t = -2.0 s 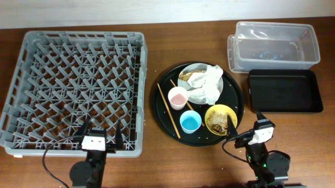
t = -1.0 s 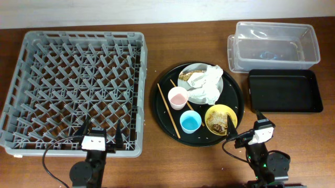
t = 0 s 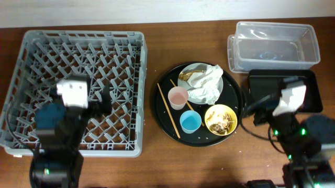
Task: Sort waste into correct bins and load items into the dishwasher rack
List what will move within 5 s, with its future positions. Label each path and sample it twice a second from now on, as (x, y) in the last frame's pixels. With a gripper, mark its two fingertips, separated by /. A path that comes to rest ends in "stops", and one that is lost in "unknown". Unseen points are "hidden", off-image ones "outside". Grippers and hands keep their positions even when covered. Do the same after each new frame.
crumpled white napkin: (206, 78) (206, 78) (205, 79) (215, 72) (242, 50) (240, 52) (217, 73) (228, 69) (269, 45) (274, 49) (274, 49)
crumpled white napkin: (205, 92) (205, 92) (204, 93) (216, 86) (247, 69) (264, 59) stops
gold foil wrapper: (193, 75) (193, 75) (194, 75) (195, 77) (198, 79) (199, 80) (199, 80) (199, 80) (199, 80) (199, 80) (212, 73)
robot's left gripper: (73, 82)/(108, 85) (87, 54)/(117, 56) stops
robot's right gripper: (242, 88)/(275, 80) (215, 59)/(240, 54) (195, 70)/(215, 82) (200, 82)/(200, 83) (279, 20)/(280, 20) (256, 14)/(277, 30) (210, 66)/(222, 70) (218, 80)/(218, 80) (278, 23)/(290, 31) (205, 55)/(224, 62) (197, 83)/(204, 86)

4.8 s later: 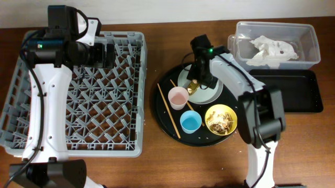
gold foil wrapper: (199, 80) (230, 61) (255, 45) stops
yellow bowl: (221, 120) (221, 120) (221, 120) (221, 120) (221, 120) (221, 120) (227, 116) (255, 97) (278, 79) (273, 80) (244, 77)
food scraps: (219, 123) (219, 123) (219, 123) (219, 123) (219, 123) (220, 123) (227, 120) (258, 102) (282, 92) (277, 98) (277, 99)
robot's right gripper: (193, 78)/(208, 84) (222, 44)/(222, 44) (264, 15)/(279, 33) (216, 77)/(244, 84) (201, 107)/(216, 111) (200, 110)/(211, 111) (204, 119)/(211, 119) (209, 100)/(209, 100) (277, 71)/(277, 71) (279, 77)/(279, 77) (272, 69)/(272, 69)

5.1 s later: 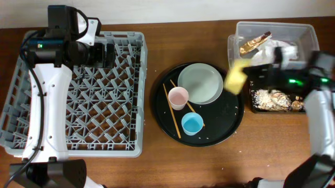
yellow bowl: (237, 76) (228, 97) (221, 113) stops
blue cup: (192, 124) (192, 124) (192, 124) (194, 118) (197, 94) (183, 75) (166, 67) (141, 75) (117, 83) (126, 110) (126, 111)
robot's left gripper: (86, 54)/(115, 56) (86, 54)/(115, 56) (86, 54)/(115, 56) (86, 54)/(115, 56) (94, 52)/(121, 54) (169, 69)/(170, 60) (177, 73)/(178, 66) (174, 70)/(174, 65) (104, 78)/(122, 77) (115, 104)/(132, 102) (110, 104)/(133, 100)
robot's right gripper: (248, 69)/(248, 69) (211, 110)/(212, 110) (193, 116)/(201, 115) (199, 118)/(202, 118) (211, 90)/(211, 90) (210, 71)/(211, 71) (184, 67)/(184, 66) (180, 71)/(186, 69) (202, 70)/(218, 76) (203, 72)/(221, 78) (204, 72)/(221, 78)

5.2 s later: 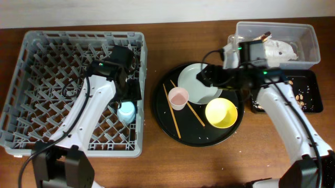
pink cup: (178, 98) (172, 93) (155, 76) (143, 65) hidden hidden (127, 80) (127, 84) stops
robot's left gripper: (111, 99)/(134, 96) (116, 90)/(140, 86) (144, 66)/(142, 61) (145, 65)/(144, 63) (144, 65)/(144, 63) (104, 72)/(122, 71) (116, 78)/(132, 77) (109, 66)/(134, 65) (147, 59)/(174, 63) (197, 99)/(212, 104) (208, 106)/(214, 109)
robot's right gripper: (198, 76)/(212, 79) (190, 95)/(190, 95) (187, 58)/(187, 58) (156, 58)/(156, 58) (151, 56)/(158, 54) (186, 74)/(207, 78) (188, 76)/(209, 80) (188, 76)/(209, 81) (239, 76)/(265, 86) (269, 84)/(291, 102) (268, 84)/(291, 103)

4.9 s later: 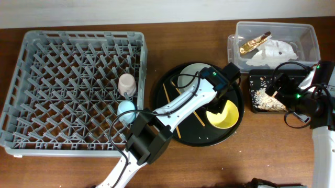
yellow bowl: (222, 114) (210, 88) (117, 32) (114, 41) (115, 44) (119, 41) (126, 49) (128, 54) (129, 57) stops
grey plate: (200, 84) (202, 84) (202, 84) (202, 84) (202, 84) (202, 84) (202, 84) (202, 84) (202, 84) (172, 50) (110, 31)
robot's left gripper: (208, 107)/(214, 109) (197, 85)/(197, 85) (109, 31)/(109, 31) (108, 41)/(108, 41) (108, 43)/(108, 43) (115, 40)/(115, 40) (118, 47)/(118, 47) (128, 50)/(146, 54) (178, 75)/(194, 79) (185, 73)/(185, 73) (64, 35)/(64, 35)

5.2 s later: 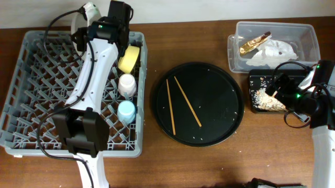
grey plate: (81, 33) (91, 36) (99, 48) (102, 51) stops
wooden chopstick: (187, 102) (187, 102) (187, 102) (189, 100) (192, 98) (152, 89) (101, 82) (108, 99) stops
wooden chopstick: (171, 107) (171, 107) (171, 107) (171, 107) (171, 107) (171, 107) (171, 107) (171, 107) (171, 107) (175, 103) (181, 97)
robot's left gripper: (72, 39)/(72, 39) (86, 41)/(86, 41) (93, 46)/(110, 44) (179, 90)/(197, 94) (192, 109)/(192, 109) (162, 70)/(162, 70) (100, 90)/(100, 90) (107, 85)/(117, 86) (167, 99)/(176, 99) (173, 108)/(173, 108) (162, 78)/(162, 78)

